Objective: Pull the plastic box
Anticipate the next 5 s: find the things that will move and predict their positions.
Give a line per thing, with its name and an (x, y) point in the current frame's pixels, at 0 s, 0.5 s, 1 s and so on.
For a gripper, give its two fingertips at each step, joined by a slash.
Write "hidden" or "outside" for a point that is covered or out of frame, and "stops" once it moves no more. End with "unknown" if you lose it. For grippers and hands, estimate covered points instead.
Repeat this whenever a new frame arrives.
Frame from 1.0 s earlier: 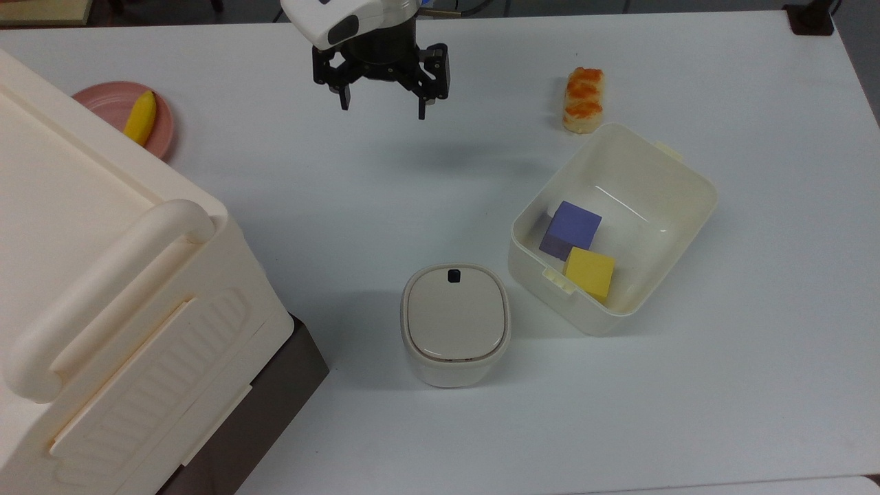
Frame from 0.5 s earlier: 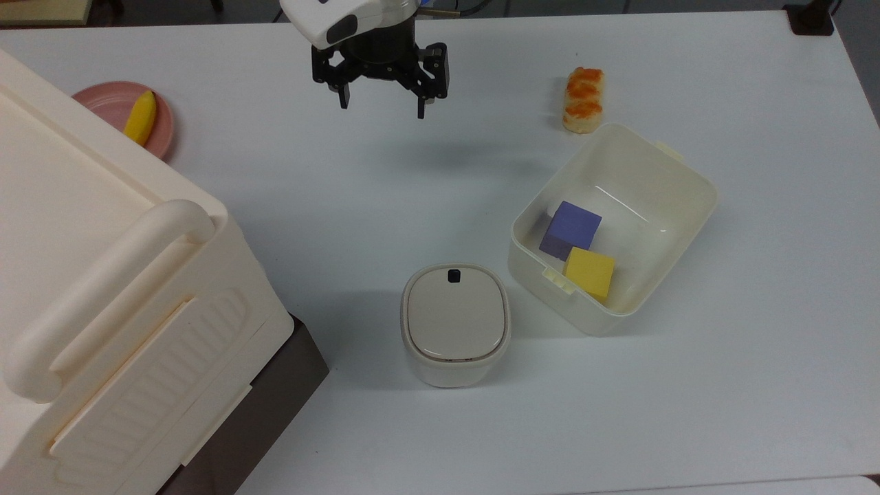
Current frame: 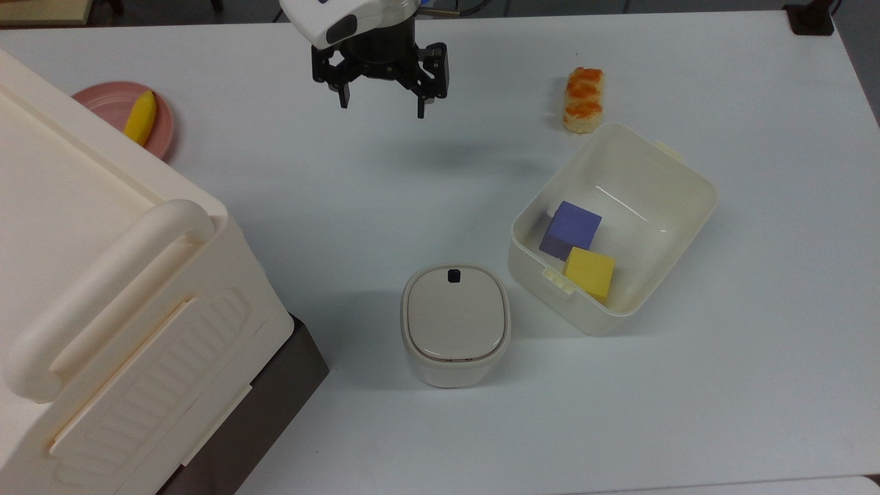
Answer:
translucent plastic box: (612, 228) (612, 228) (612, 228) (612, 228) (612, 228) (613, 228) (620, 228) (616, 226) (595, 216) (569, 196) (558, 185)
blue cube: (571, 231) (571, 231) (571, 231) (571, 231) (571, 231) (572, 232) (577, 234) (580, 232) (560, 224) (535, 201) (525, 192)
yellow cube: (587, 276) (587, 276) (587, 276) (587, 276) (587, 276) (590, 277) (601, 277) (613, 273) (589, 266) (560, 245) (551, 234)
gripper: (349, 103)/(418, 113) (350, 100)/(418, 111) (356, 107)/(422, 121) (388, 104)/(446, 133) (472, 135)/(530, 162) (524, 159)/(580, 184) (543, 192)/(569, 204) (553, 199)/(555, 200) (529, 188)/(531, 189) (502, 165)/(504, 167) (493, 153)/(498, 156)

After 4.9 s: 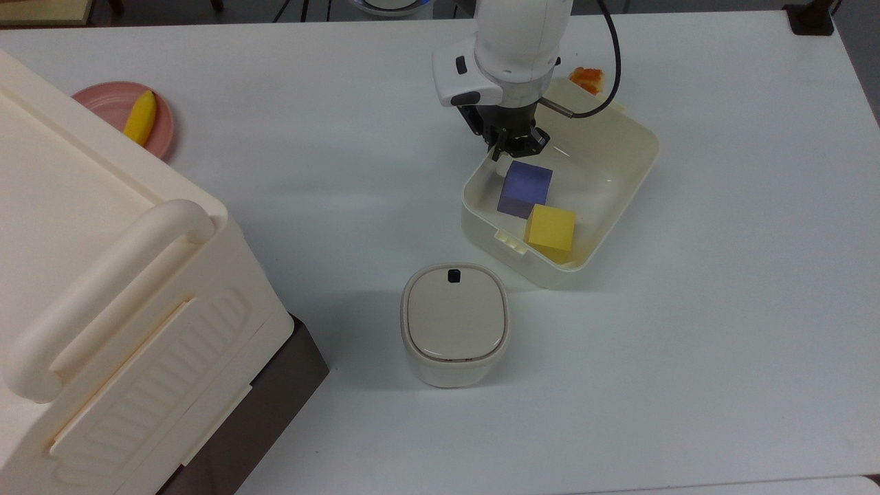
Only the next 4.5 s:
translucent plastic box: (558, 184) (557, 187) (557, 187) (557, 187) (544, 185) (536, 183) stops
blue cube: (525, 191) (526, 197) (527, 198) (527, 198) (515, 194) (507, 193) stops
yellow cube: (550, 234) (555, 235) (555, 235) (555, 235) (541, 233) (534, 231) stops
gripper: (495, 154)/(498, 156) (472, 143)/(506, 165) (460, 138)/(514, 165) (440, 135)/(493, 163) (422, 131)/(475, 160) (415, 130)/(468, 159) (431, 129)/(485, 155) (431, 129)/(487, 156) (390, 117)/(456, 130) (329, 103)/(397, 115)

